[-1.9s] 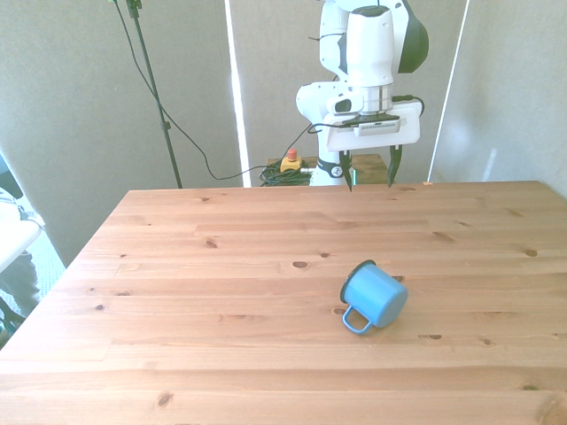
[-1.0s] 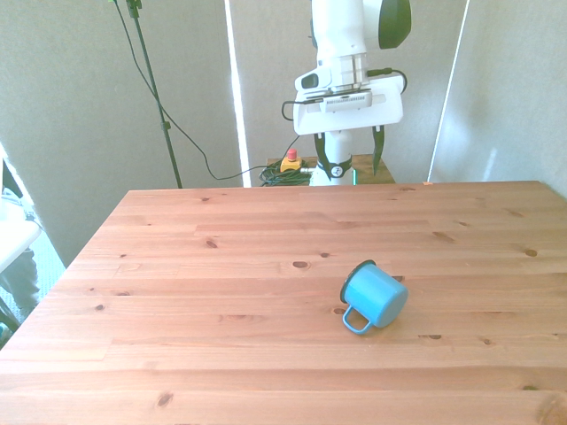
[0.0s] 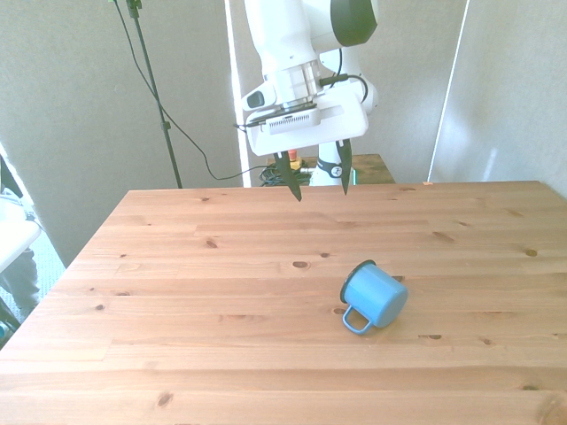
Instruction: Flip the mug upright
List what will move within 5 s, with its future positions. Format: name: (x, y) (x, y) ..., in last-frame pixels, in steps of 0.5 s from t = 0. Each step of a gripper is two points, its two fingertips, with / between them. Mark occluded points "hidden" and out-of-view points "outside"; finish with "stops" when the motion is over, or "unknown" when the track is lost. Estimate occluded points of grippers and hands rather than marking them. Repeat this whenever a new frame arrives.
gripper: (302, 195)/(344, 189) (291, 219)/(332, 217) (295, 233)/(336, 232) (304, 248)/(343, 247) (315, 248)/(352, 246) (320, 254)/(355, 251) (328, 255)/(363, 249) (335, 248)/(366, 240) (330, 239)/(356, 229) (328, 235)/(352, 223) (328, 226)/(348, 213)

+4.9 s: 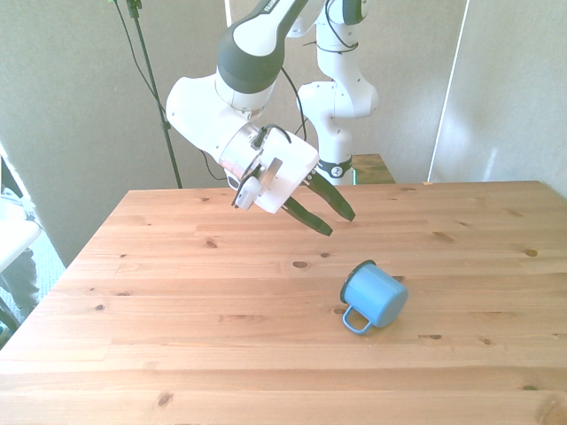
gripper: (329, 228)/(350, 215) (334, 231)/(353, 218) (336, 240)/(350, 225) (336, 240)/(350, 224) (340, 254)/(354, 243) (344, 271)/(359, 265) (353, 278)/(370, 269) (360, 289)/(378, 282) (378, 291)/(402, 283) (374, 281)/(397, 271) (374, 282)/(396, 272)

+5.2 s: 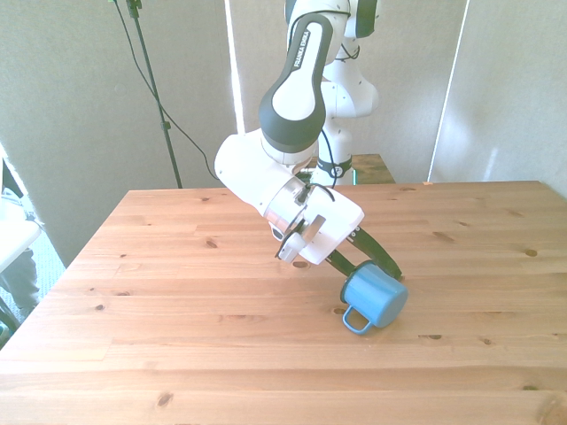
blue enamel mug: (374, 296) (374, 296) (374, 296) (374, 296) (372, 293) (370, 288) (373, 283) (369, 269) (345, 254) (311, 246) (288, 245)
gripper: (373, 282)/(395, 272) (374, 284)/(395, 274) (372, 285)/(393, 274) (376, 282)/(388, 276) (380, 279)/(383, 277) (382, 278)/(382, 278) (384, 276)/(384, 276) (386, 256)/(386, 256) (364, 237)/(364, 237) (331, 233)/(331, 233) (291, 237)/(291, 237)

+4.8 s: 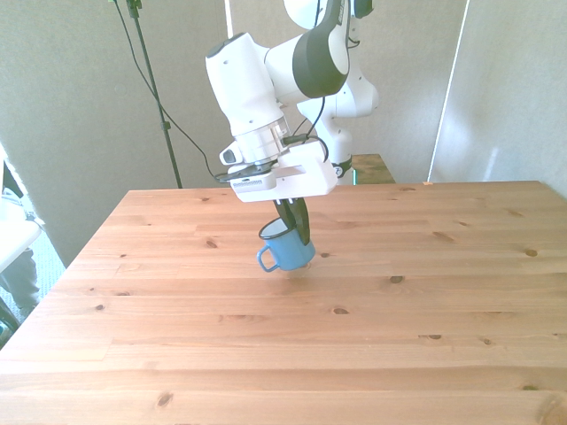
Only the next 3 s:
blue enamel mug: (287, 244) (290, 247) (292, 249) (294, 252) stops
gripper: (305, 237)/(305, 237) (276, 234)/(276, 234) (293, 240)/(293, 240) (314, 252)/(314, 252) (313, 254)/(315, 255) (312, 243)/(326, 247) (311, 213)/(351, 219)

